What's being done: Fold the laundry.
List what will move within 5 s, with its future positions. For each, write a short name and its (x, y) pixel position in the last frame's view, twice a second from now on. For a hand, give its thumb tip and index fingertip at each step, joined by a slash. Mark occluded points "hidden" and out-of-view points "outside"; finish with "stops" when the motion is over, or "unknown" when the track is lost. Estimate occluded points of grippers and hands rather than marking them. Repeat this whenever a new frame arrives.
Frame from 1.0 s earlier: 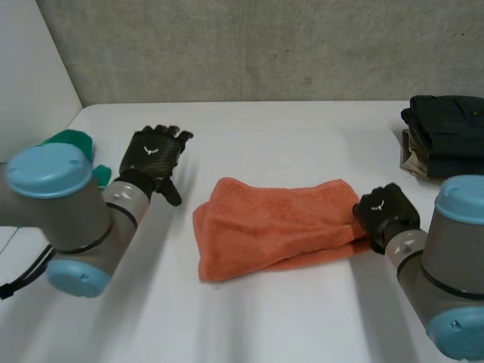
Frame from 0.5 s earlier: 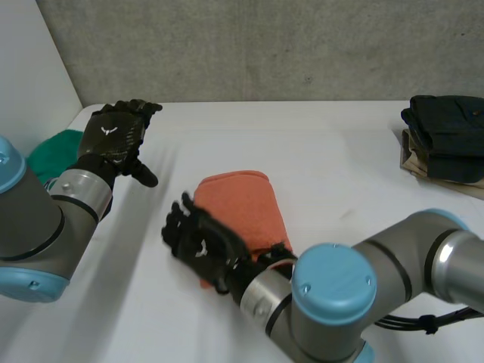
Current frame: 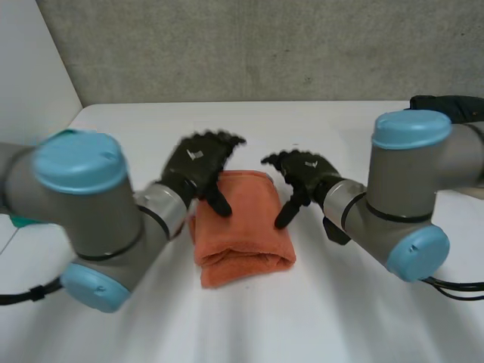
orange towel: (242, 228) (240, 228) (236, 228) (233, 221) (284, 91) (448, 113) (448, 117) stops
green towel: (57, 178) (57, 178) (57, 178) (57, 178) (57, 178) (57, 178) (57, 178) (55, 177) (50, 172) (45, 168) (170, 203)
left robot hand: (228, 213)/(245, 141) (194, 228)/(213, 160) (244, 230)/(306, 130) (237, 222)/(290, 129) (228, 164)/(271, 60) (241, 185)/(280, 86) (248, 181)/(290, 73) (218, 172)/(255, 73) (134, 155)/(155, 92) (50, 138)/(54, 112) (189, 193)/(207, 132)
right robot hand: (278, 225)/(262, 161) (295, 227)/(267, 164) (240, 261)/(228, 229) (247, 240)/(240, 204) (304, 85)/(295, 44) outside outside outside outside (341, 217)/(316, 150) (357, 209)/(337, 141)

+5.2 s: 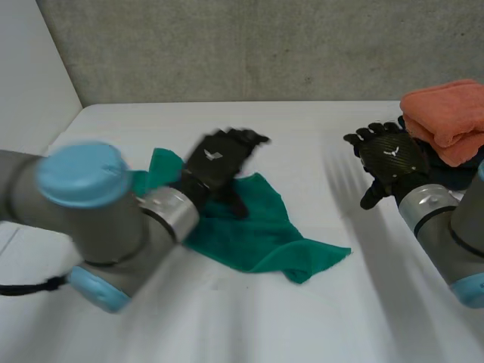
green towel: (219, 217) (218, 217) (218, 202) (219, 187) (221, 152) (225, 89) (227, 100) (229, 177) (236, 175) (251, 159) (266, 143)
left robot hand: (244, 216)/(268, 140) (135, 213)/(150, 136) (133, 187)/(147, 133) (131, 161)/(144, 129) (119, 121)/(130, 104) (90, 59)/(102, 46) (99, 91)/(107, 74) (127, 206)/(137, 174) (101, 209)/(119, 171) (80, 172)/(88, 146) (59, 134)/(56, 121)
right robot hand: (364, 206)/(345, 138) (316, 262)/(305, 237) (332, 224)/(320, 200) (349, 186)/(336, 162) (365, 132)/(353, 111) (380, 52)/(373, 42) (369, 72)/(361, 61) (347, 179)/(336, 157) (374, 171)/(363, 151) (411, 133)/(399, 113) (448, 95)/(434, 74)

